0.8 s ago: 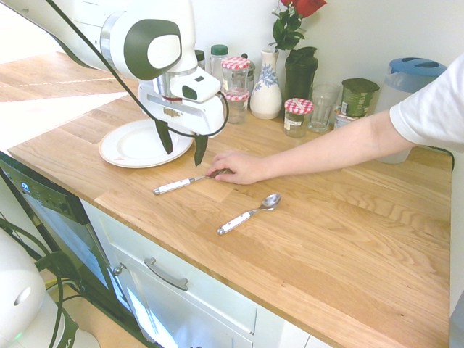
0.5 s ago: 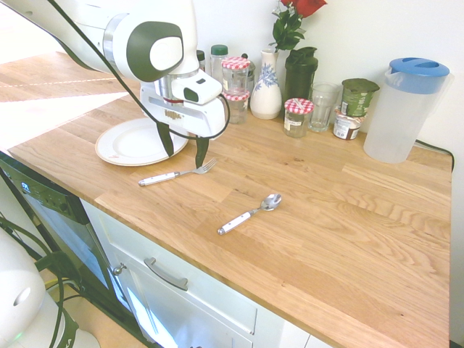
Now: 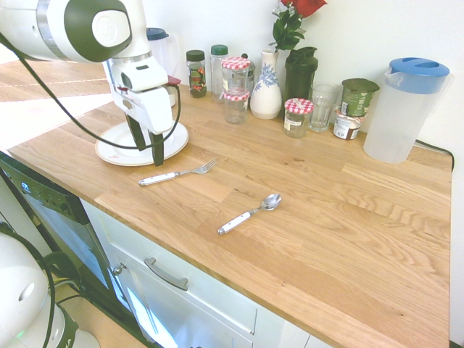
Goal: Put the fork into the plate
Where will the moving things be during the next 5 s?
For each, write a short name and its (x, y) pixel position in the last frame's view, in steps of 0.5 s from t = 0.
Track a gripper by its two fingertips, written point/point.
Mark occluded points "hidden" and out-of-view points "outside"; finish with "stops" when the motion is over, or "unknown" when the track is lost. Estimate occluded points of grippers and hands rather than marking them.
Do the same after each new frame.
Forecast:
white-handled fork: (178, 173) (178, 173) (178, 173) (178, 173) (178, 173) (178, 174) (178, 174) (184, 173) (186, 159) (170, 138) (157, 140)
gripper: (166, 155)/(147, 141) (153, 173)/(144, 157) (162, 179)/(157, 159) (174, 185)/(170, 164) (176, 185)/(173, 164) (175, 181)/(173, 167) (174, 178)/(173, 170) (173, 174)/(172, 172) (185, 168)/(185, 166) (167, 132)/(167, 130) (134, 130)/(134, 128)

